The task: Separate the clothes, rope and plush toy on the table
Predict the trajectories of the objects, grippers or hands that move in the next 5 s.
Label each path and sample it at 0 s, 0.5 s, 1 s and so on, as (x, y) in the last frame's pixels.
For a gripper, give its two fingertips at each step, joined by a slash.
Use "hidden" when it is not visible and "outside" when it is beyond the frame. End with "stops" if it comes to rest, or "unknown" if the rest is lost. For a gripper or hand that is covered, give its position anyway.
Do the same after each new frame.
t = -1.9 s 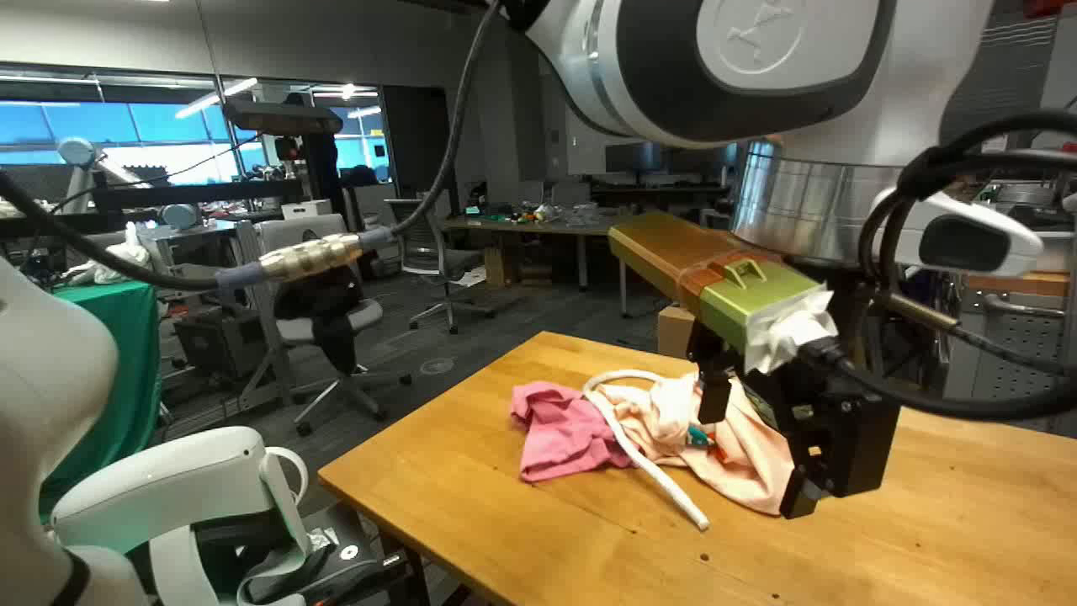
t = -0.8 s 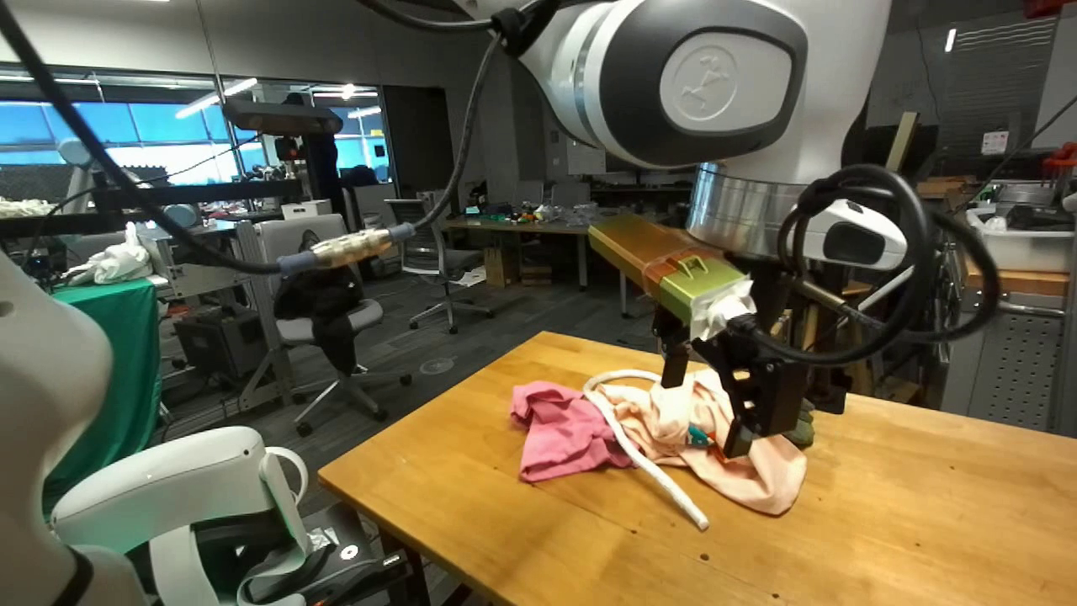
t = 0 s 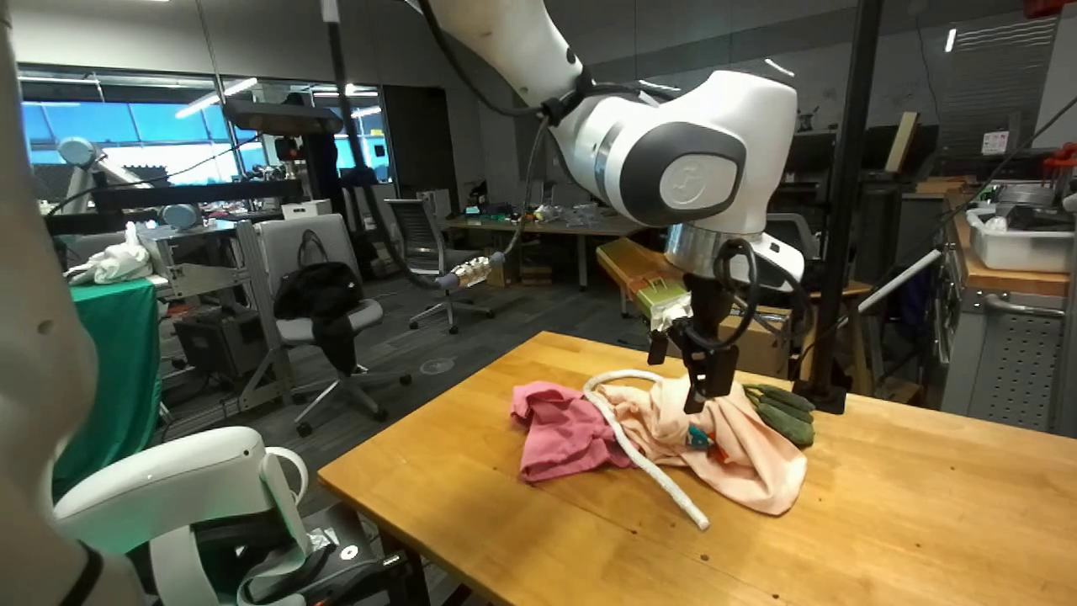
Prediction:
peach cloth: (714, 441) (714, 441) (714, 441) (714, 441) (714, 441) (715, 441) (717, 439) (731, 415) (763, 370) (810, 328) (893, 315)
gripper: (693, 411)/(657, 367) (676, 410)/(644, 377) (672, 408)/(639, 379) (688, 423)/(648, 397) (695, 429)/(652, 404) (687, 431)/(664, 418) (683, 423)/(678, 420) (708, 379)/(703, 377) (756, 294)/(751, 292) (806, 226)/(800, 225) (884, 202)/(878, 200)

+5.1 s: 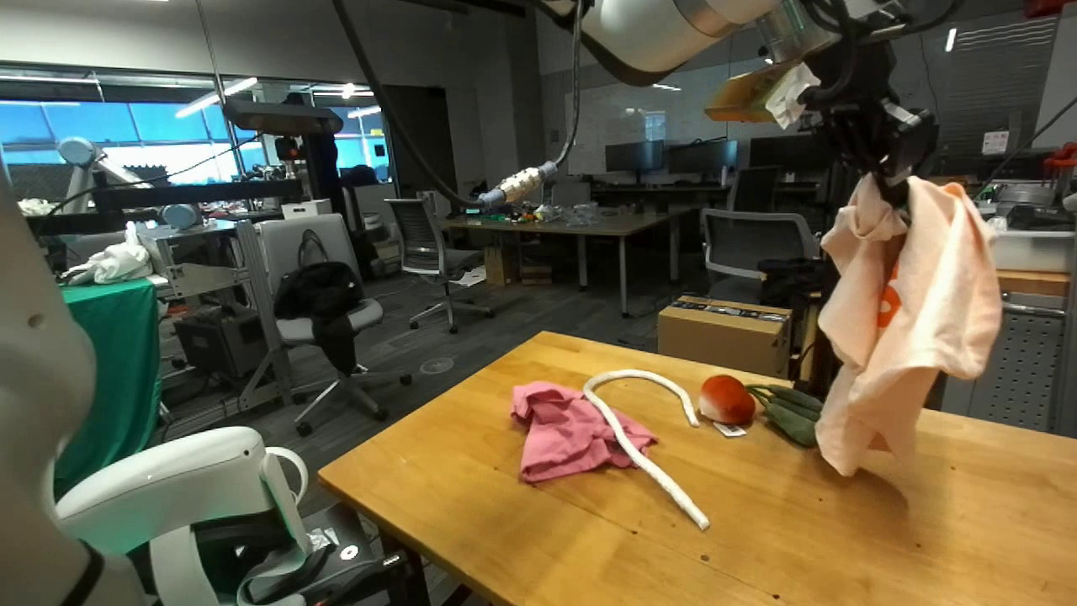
peach cloth: (905, 315) (1025, 376) (1063, 448) (1017, 567) (1013, 576) stops
gripper: (904, 201)/(897, 200) outside outside outside (904, 305)/(848, 268) (738, 350)/(694, 320) (694, 389)/(653, 364) (716, 381)/(672, 360) (723, 385)/(681, 364) (727, 397)/(685, 375) (740, 409)/(697, 386)

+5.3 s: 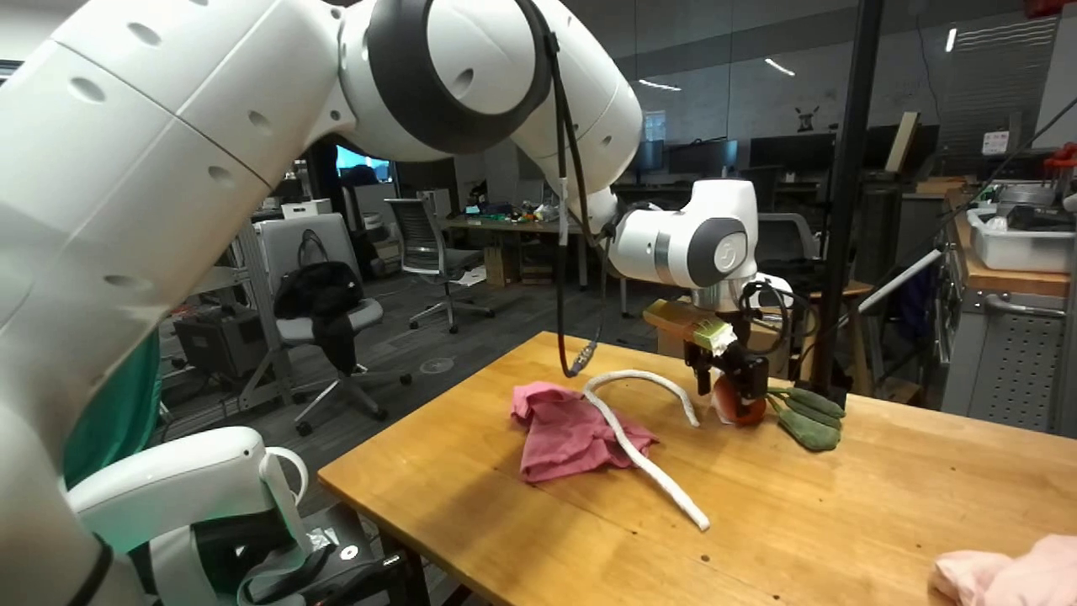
red plush radish with green leaves: (777, 411) (788, 413) (805, 417) (841, 423) (874, 430) (898, 437) (923, 444) stops
gripper: (743, 414)/(706, 393) (739, 410)/(725, 402) (751, 411)/(746, 409) (787, 418)/(782, 416) (839, 414)/(834, 411) (875, 436)/(849, 422) (827, 422)/(781, 397) (738, 381)/(698, 362) (668, 399)/(628, 376) (626, 411)/(585, 382) (595, 411)/(559, 380)

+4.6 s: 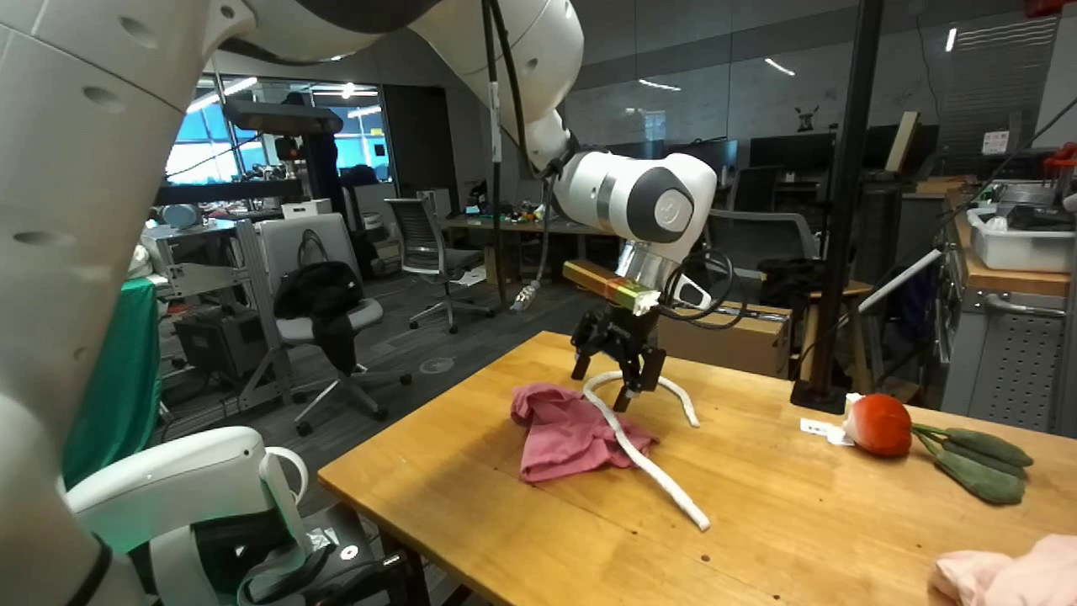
gripper: (620, 411)/(580, 382) (592, 413)/(556, 381) (575, 425)/(541, 392) (572, 434)/(538, 402) (572, 441)/(539, 409) (567, 446)/(533, 413) (529, 459)/(498, 423) (516, 452)/(487, 413) (536, 447)/(503, 412) (561, 443)/(521, 416) (568, 442)/(527, 416)

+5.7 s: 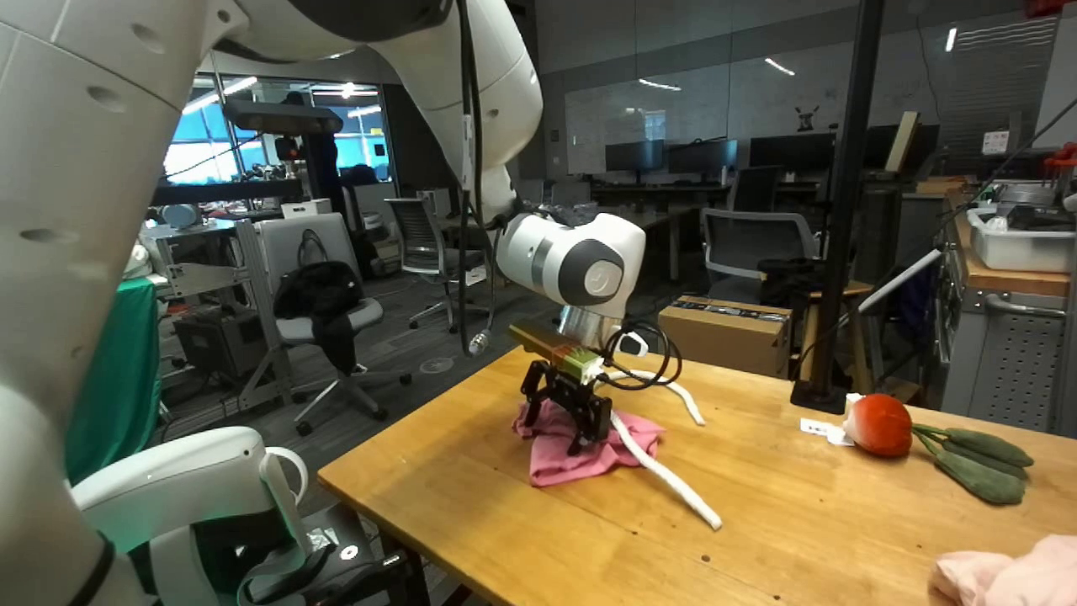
pink cloth: (581, 441) (580, 449) (576, 463) (557, 478) stops
white rope: (651, 443) (653, 450) (651, 463) (640, 481) stops
gripper: (572, 456)/(531, 427) (566, 478)/(528, 444) (553, 492)/(516, 453) (529, 506)/(495, 462) (528, 495)/(494, 451) (531, 440)/(498, 402) (555, 432)/(510, 403) (582, 428)/(527, 407) (603, 412)/(547, 396) (617, 409)/(561, 394) (605, 417)/(553, 398)

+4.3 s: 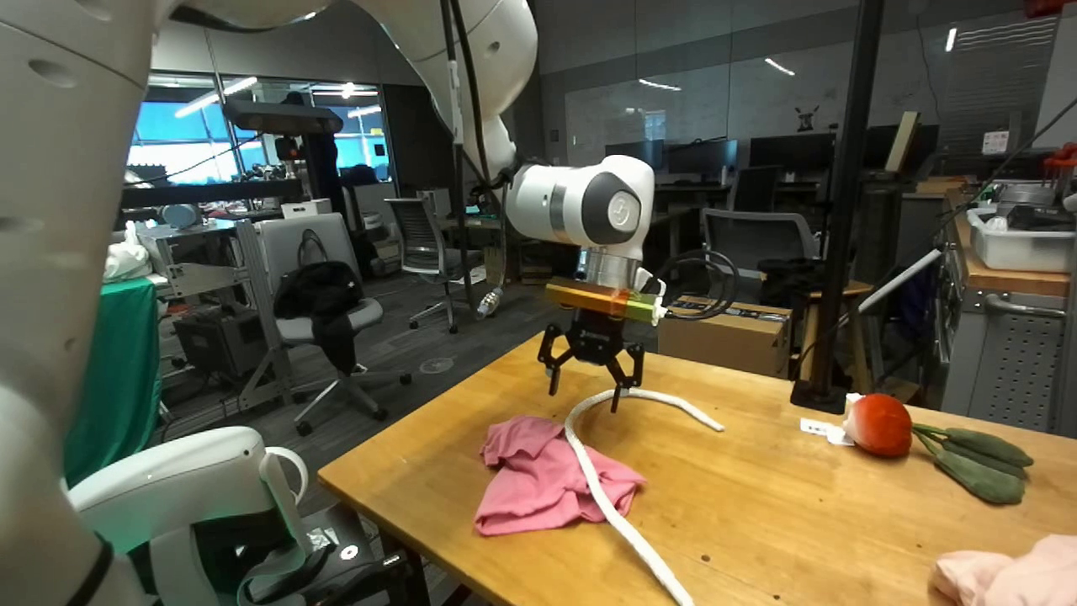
white rope: (633, 483) (633, 483) (633, 483) (633, 483) (633, 483) (633, 483) (633, 483) (637, 481) (640, 478) (651, 472) (673, 459)
gripper: (613, 410)/(556, 395) (613, 411)/(559, 395) (598, 424)/(547, 405) (586, 436)/(536, 416) (587, 434)/(538, 415) (592, 434)/(542, 417) (591, 435)/(561, 426) (580, 430)/(575, 428) (588, 421)/(583, 420) (618, 403)/(613, 403) (649, 376)/(644, 377)

